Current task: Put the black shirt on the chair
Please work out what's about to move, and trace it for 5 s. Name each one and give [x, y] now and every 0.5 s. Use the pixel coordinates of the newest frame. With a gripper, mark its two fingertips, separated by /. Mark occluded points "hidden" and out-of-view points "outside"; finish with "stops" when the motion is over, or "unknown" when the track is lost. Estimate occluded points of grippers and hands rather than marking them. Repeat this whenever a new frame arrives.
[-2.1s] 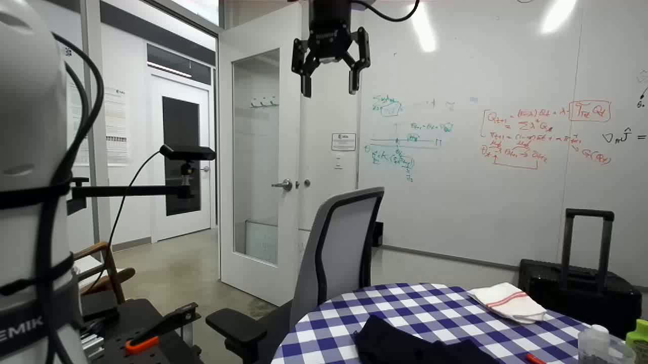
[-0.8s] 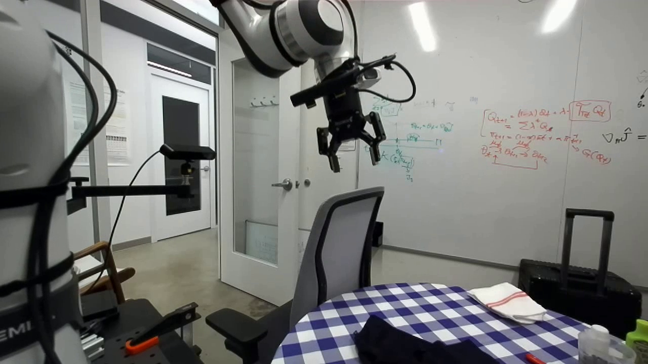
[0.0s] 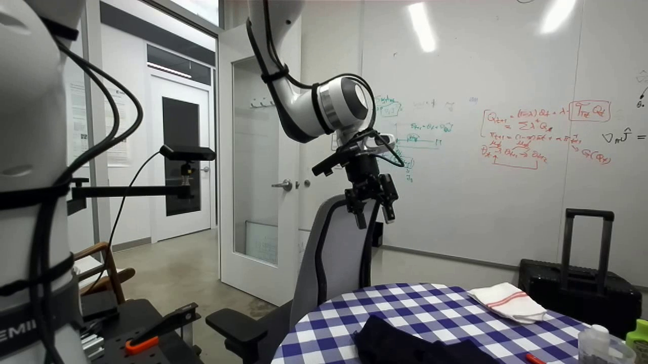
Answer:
black shirt: [425, 352] [425, 352] [425, 352] [425, 352] [425, 352] [425, 352] [425, 352] [426, 352] [427, 352] [431, 351] [438, 338]
gripper: [391, 222]/[365, 228] [385, 250]/[369, 254] [385, 251]/[369, 255] [385, 276]/[372, 280] [392, 325]/[380, 326] outside/[379, 356] outside/[386, 359] outside outside [416, 363]/[416, 363] [448, 308]/[447, 308]

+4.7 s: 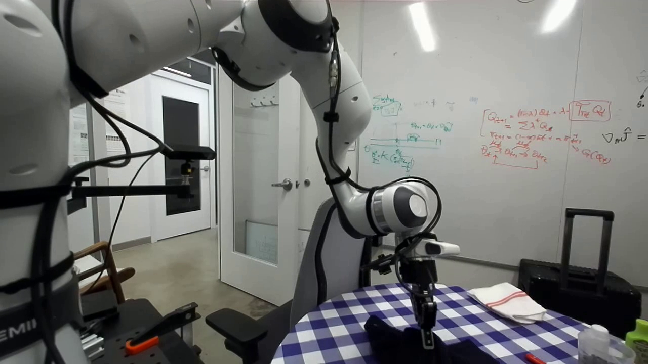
black shirt: [432, 351] [441, 332] [450, 313] [454, 288] [431, 251] [408, 215] [375, 207] [367, 224] [368, 232] [373, 239] [374, 241]
gripper: [428, 348]/[428, 347] [450, 290]/[449, 290] [451, 245]/[451, 245] [447, 181]/[446, 181] [426, 137]/[425, 137] [402, 110]/[401, 111] [352, 105]/[352, 106] [328, 147]/[327, 148] [333, 166]/[325, 173] [328, 163]/[312, 174] [336, 169]/[316, 178]

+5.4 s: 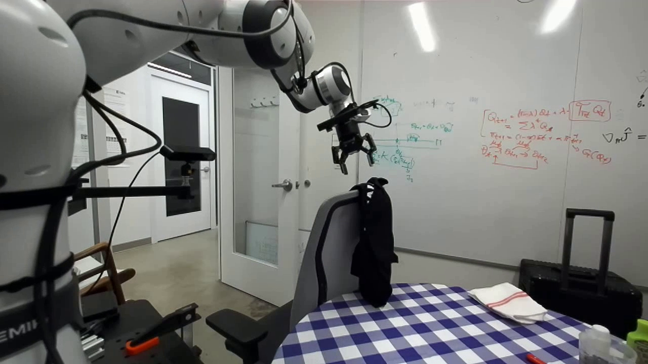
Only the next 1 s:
gripper: [372, 166]/[348, 174] [405, 180]/[379, 185] [442, 212]/[414, 215]

